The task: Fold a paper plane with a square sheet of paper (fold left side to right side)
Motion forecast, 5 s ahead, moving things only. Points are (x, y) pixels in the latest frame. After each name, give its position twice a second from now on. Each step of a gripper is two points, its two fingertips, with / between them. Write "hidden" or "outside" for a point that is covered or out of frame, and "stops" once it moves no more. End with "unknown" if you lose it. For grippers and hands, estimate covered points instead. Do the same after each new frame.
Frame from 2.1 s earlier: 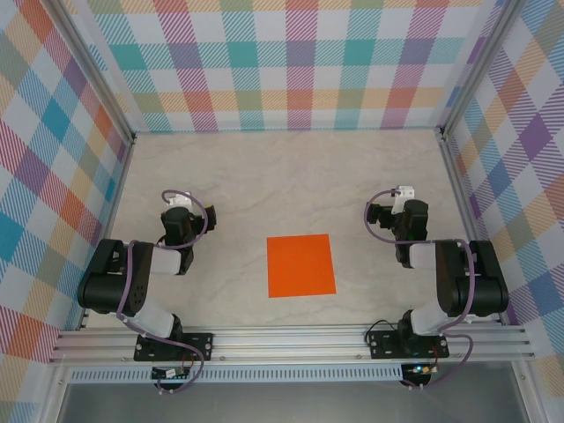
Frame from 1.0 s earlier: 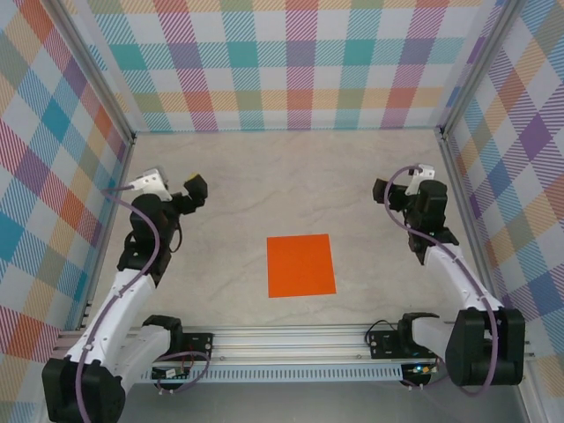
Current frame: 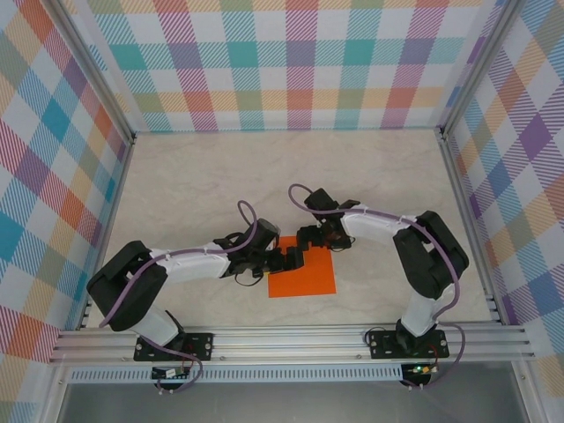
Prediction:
orange square paper: (300, 266) (300, 267) (302, 266) (315, 253) (336, 230) (330, 229) (324, 228) (305, 226) (296, 224) (296, 223) (302, 225)
robot's left gripper: (274, 268)/(300, 262) (276, 268)/(301, 262) (273, 268)/(298, 264) (256, 243)/(282, 239) (283, 217)/(302, 222) (309, 209)/(314, 213) (300, 207)/(300, 207) (280, 208)/(280, 208) (276, 210)/(276, 210) (280, 207)/(291, 205) (296, 207)/(307, 202)
robot's right gripper: (304, 246)/(333, 244) (297, 251)/(325, 248) (298, 254)/(308, 253) (316, 241)/(321, 242) (337, 213)/(339, 211) (342, 214)/(342, 210) (341, 207)/(359, 205) (337, 216)/(358, 228) (307, 212)/(322, 224) stops

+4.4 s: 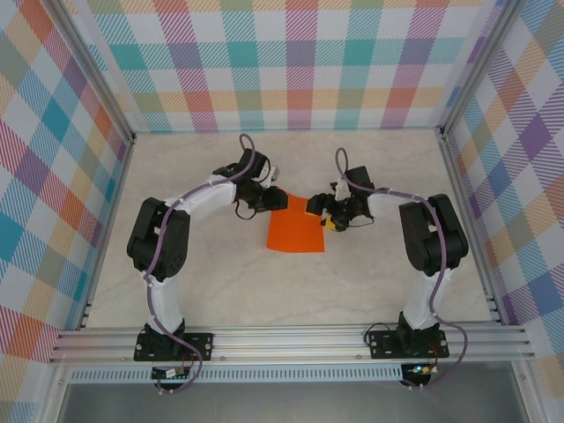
orange square paper: (295, 223) (301, 224) (307, 226) (309, 225) (310, 225) (311, 224) stops
robot's left gripper: (277, 207)/(285, 206) (294, 207)/(306, 202) (298, 206)/(308, 201) (301, 203)/(310, 198) (304, 204)/(309, 200) (305, 203)/(308, 201) (301, 207)/(305, 205) (293, 211)/(304, 206) (300, 220)/(312, 214) stops
robot's right gripper: (305, 213)/(320, 224) (305, 213)/(320, 224) (306, 213)/(320, 224) (307, 211)/(322, 223) (315, 205)/(329, 217) (315, 203)/(321, 211) (314, 210)/(314, 210) (323, 218)/(323, 218) (328, 223)/(328, 223) (327, 221)/(332, 224) (338, 229)/(350, 235)

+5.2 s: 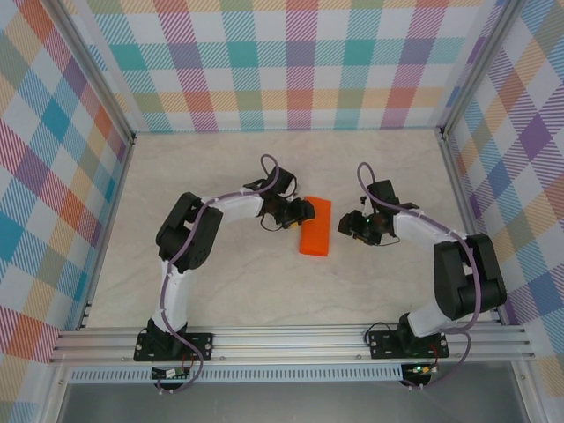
robot's left gripper: (302, 223)/(313, 219) (302, 224)/(314, 220) (302, 224)/(313, 220) (302, 224)/(313, 220) (302, 224)/(314, 220) (302, 224)/(314, 220) (302, 224)/(314, 220) (301, 224)/(314, 220) (290, 221)/(308, 217) (316, 222)/(322, 220) (308, 229)/(312, 228)
robot's right gripper: (341, 230)/(353, 236) (343, 231)/(355, 237) (342, 234)/(355, 240) (341, 233)/(354, 240) (340, 234)/(352, 240) (334, 231)/(340, 235) (327, 230)/(328, 231) stops

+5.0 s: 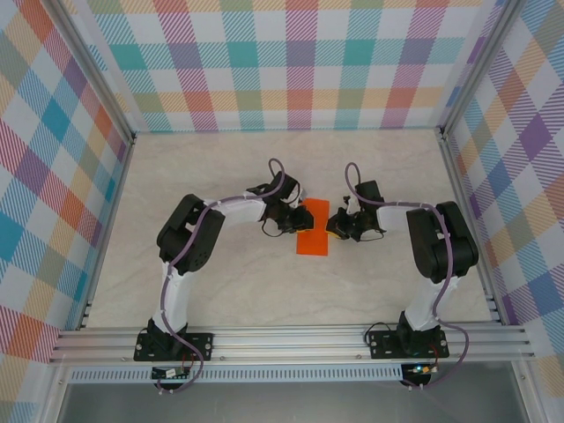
robot's left gripper: (308, 228)/(312, 227) (300, 229)/(305, 228) (299, 220)/(303, 219) (313, 226)/(317, 225) (313, 227)/(317, 226) (313, 227)/(317, 226) (313, 227)/(317, 226) (311, 229)/(316, 228) (308, 235)/(313, 235) (306, 249)/(310, 250) (302, 255)/(307, 256)
robot's right gripper: (326, 232)/(327, 233) (326, 232)/(327, 233) (326, 232)/(327, 233) (326, 232)/(327, 233) (328, 231)/(329, 232) (323, 202)/(324, 203) (317, 212)/(318, 213) stops

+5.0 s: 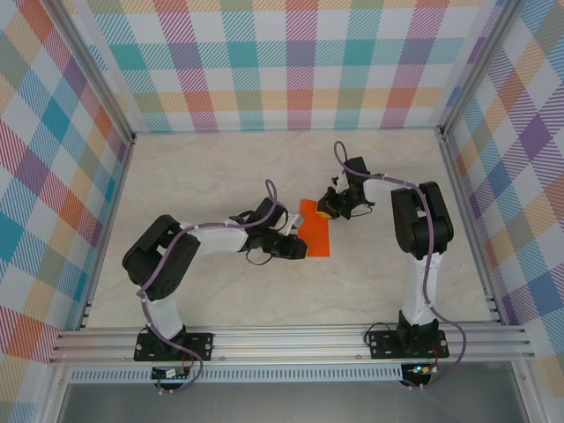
robot's left gripper: (302, 255)/(307, 255) (313, 230)/(317, 230) (311, 233)/(316, 233) (312, 233)/(317, 233) (312, 233)/(317, 232) (313, 224)/(318, 223) (311, 221)/(315, 220) (306, 211)/(311, 210) (305, 203)/(309, 202) (290, 194)/(295, 192) (297, 205)/(303, 203)
robot's right gripper: (317, 213)/(318, 214) (317, 213)/(318, 214) (316, 209)/(323, 213) (325, 234)/(326, 234) (321, 249)/(321, 250) (321, 250)/(321, 250) (322, 250)/(322, 250) (322, 250)/(322, 250) (322, 250)/(322, 250) (326, 253)/(327, 253) (327, 228)/(347, 232)

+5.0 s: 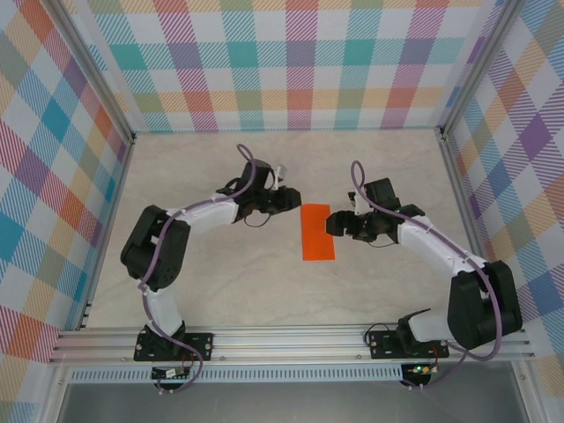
robot's left gripper: (296, 203)/(301, 201) (308, 207)/(313, 205) (304, 212)/(309, 211) (304, 212)/(309, 211) (304, 212)/(309, 211) (302, 213)/(308, 212) (294, 210)/(308, 213) (314, 251)/(333, 267) (323, 243)/(343, 263) (321, 246)/(333, 260) (327, 255)/(328, 256)
robot's right gripper: (327, 229)/(345, 232) (330, 239)/(356, 246) (328, 239)/(353, 249) (322, 235)/(338, 248) (320, 233)/(332, 244) (319, 225)/(329, 234) (319, 223)/(326, 230) stops

